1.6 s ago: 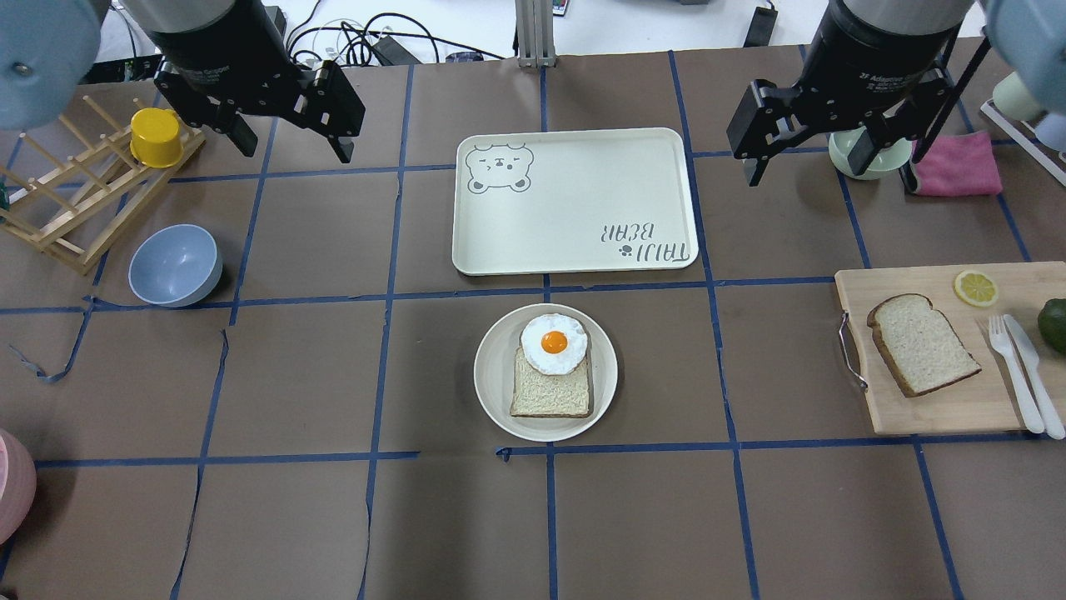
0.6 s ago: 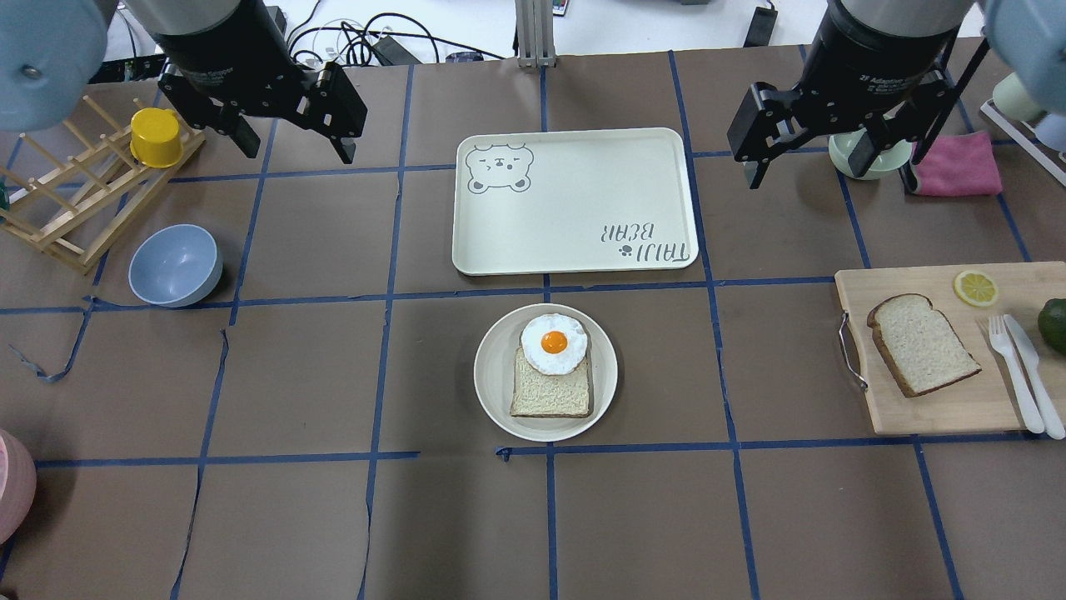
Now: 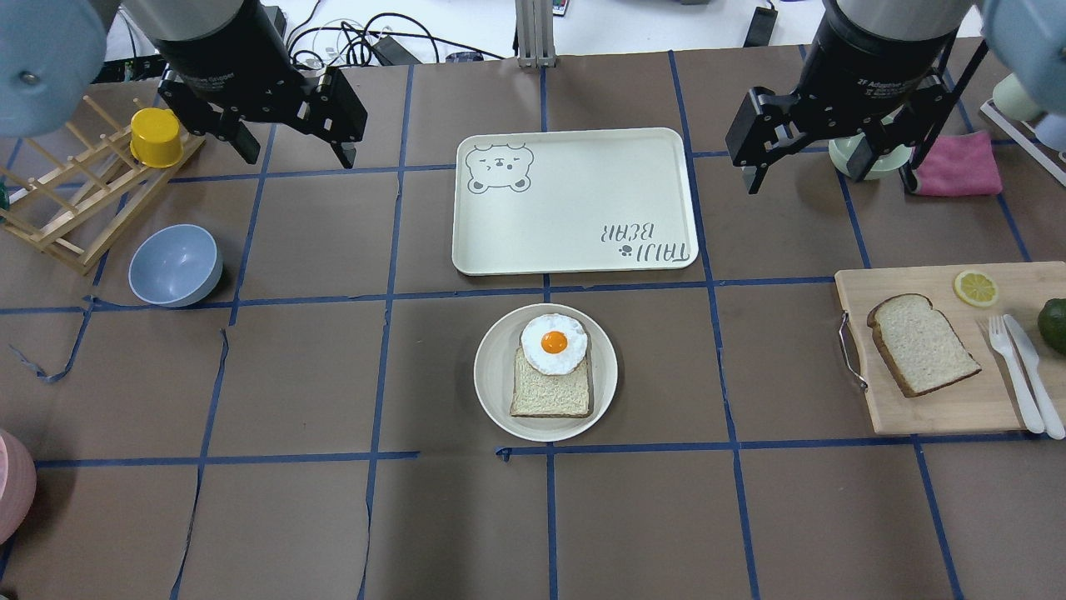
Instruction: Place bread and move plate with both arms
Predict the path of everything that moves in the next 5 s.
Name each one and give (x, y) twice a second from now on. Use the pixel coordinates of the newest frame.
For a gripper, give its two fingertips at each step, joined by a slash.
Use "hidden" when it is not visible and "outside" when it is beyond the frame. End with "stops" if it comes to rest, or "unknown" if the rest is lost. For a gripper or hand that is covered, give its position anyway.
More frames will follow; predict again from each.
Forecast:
robot's right gripper: (754, 186)/(850, 176) (755, 189)/(851, 178) (756, 188)/(853, 177) (802, 186)/(901, 175) (902, 206)/(1000, 209) (913, 261)/(997, 270) (882, 286)/(956, 295) (867, 295)/(933, 305) (863, 304)/(916, 313) stops

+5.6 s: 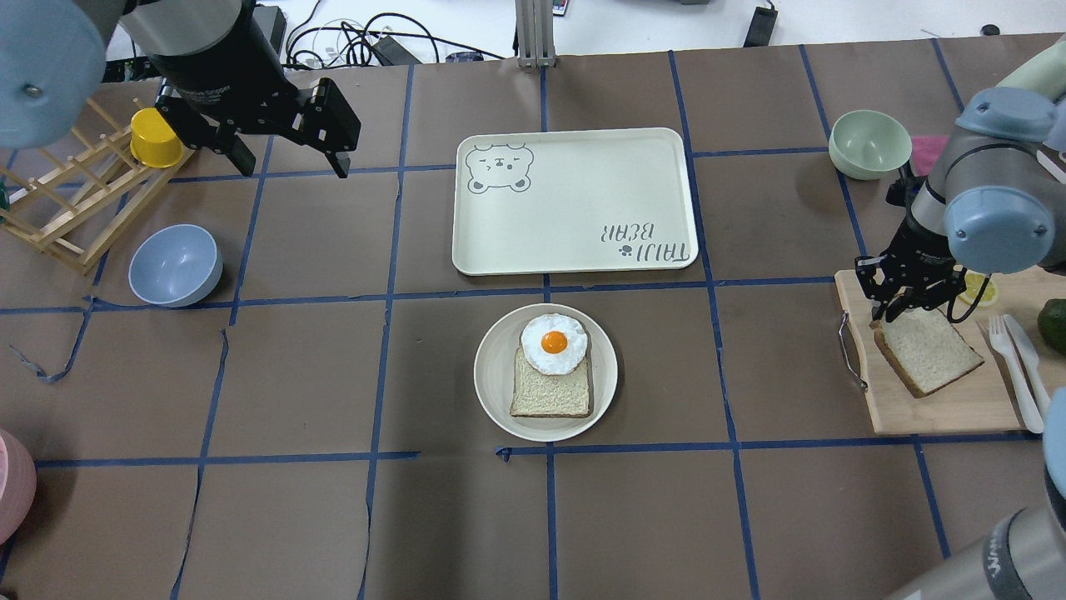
bread slice with brown crust: (926, 347) (929, 345) (922, 336) (891, 306) (798, 289) (671, 285) (608, 292) (551, 334) (554, 351) stops
robot's right gripper: (878, 314)/(890, 317) (883, 311)/(889, 312) (891, 297)/(894, 297) (880, 267)/(882, 267) (800, 237)/(802, 237) (665, 236)/(667, 237) (561, 260)/(563, 261) (541, 285)/(542, 287) (546, 307)/(548, 308) (546, 310)/(550, 313) (530, 272)/(571, 300)

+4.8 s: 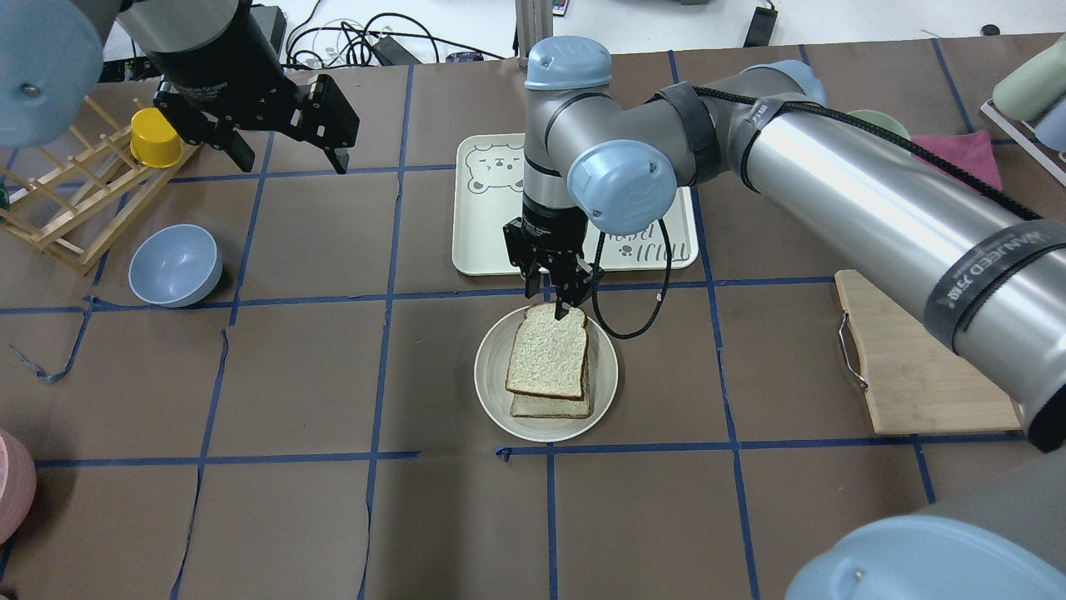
robot's left gripper: (255, 166)/(342, 166) (255, 166)/(341, 166) (257, 166)/(343, 167) (271, 176)/(356, 174) (317, 236)/(395, 232) (392, 313)/(458, 306) (422, 348)/(482, 333) (440, 369)/(499, 354) (449, 376)/(499, 364) (464, 378)/(492, 372) (487, 379)/(492, 378)
robot's right gripper: (535, 294)/(561, 313) (548, 235)/(605, 267) (650, 172)/(726, 193) (761, 178)/(852, 179) (791, 192)/(890, 189) (787, 198)/(884, 194) stops

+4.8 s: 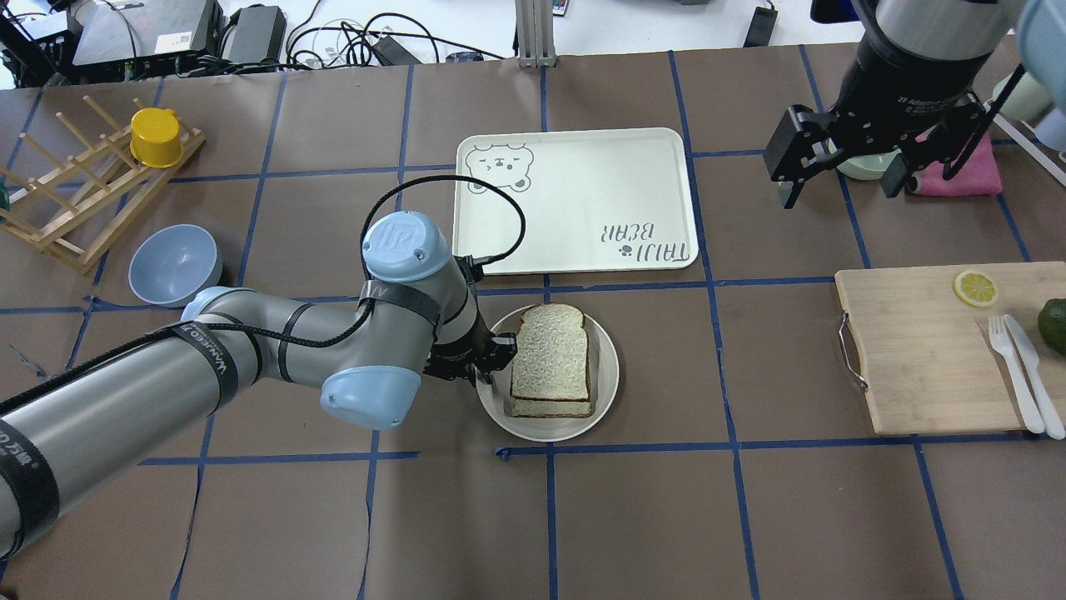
bread slice with brown crust: (550, 353) (559, 342) (568, 330) (570, 322) (571, 296) (580, 230) (591, 172) (573, 156) (563, 159) (562, 167) (563, 173)
round white plate: (548, 372) (556, 361) (563, 349) (564, 340) (564, 313) (570, 249) (580, 189) (563, 173) (554, 175) (554, 182) (556, 188)
pale bread slice: (551, 377) (561, 365) (568, 353) (569, 345) (571, 318) (580, 254) (591, 195) (573, 180) (563, 181) (562, 187) (563, 193)
robot's left gripper: (482, 381)/(492, 379) (490, 371)/(494, 370) (497, 351)/(500, 351) (496, 340)/(499, 339) (494, 327)/(497, 327) (500, 256)/(503, 256) (514, 195)/(516, 194) (495, 180)/(498, 179) (492, 188)/(494, 187) (493, 194)/(496, 193) (495, 196)/(497, 196)

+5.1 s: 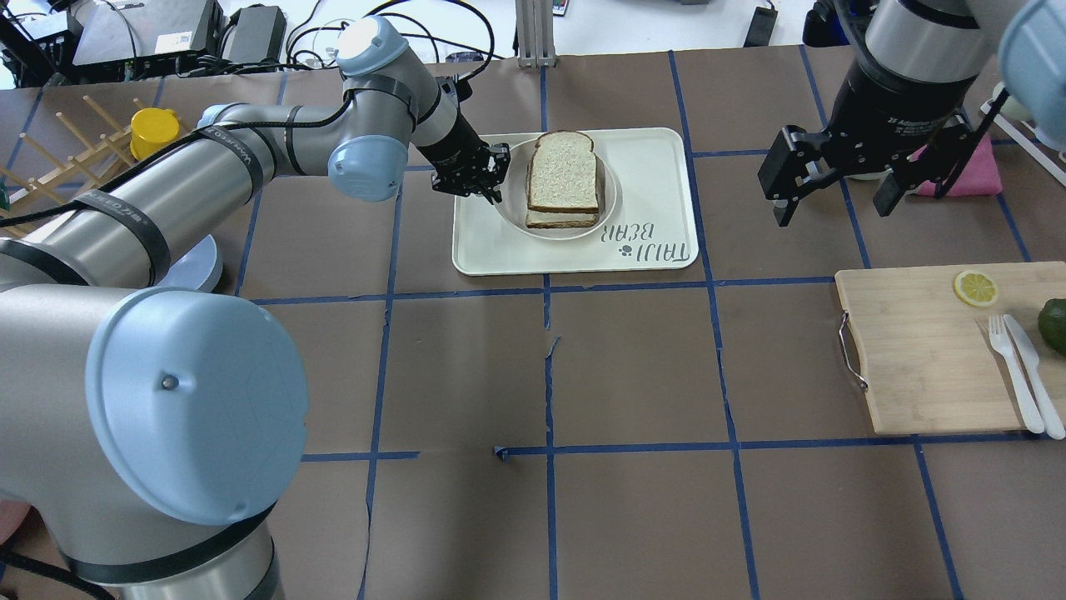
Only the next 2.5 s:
robot's left gripper: (495, 197)/(498, 196) (495, 201)/(499, 199) (478, 194)/(519, 176) (424, 170)/(483, 160) (308, 150)/(390, 151) (257, 159)/(343, 160)

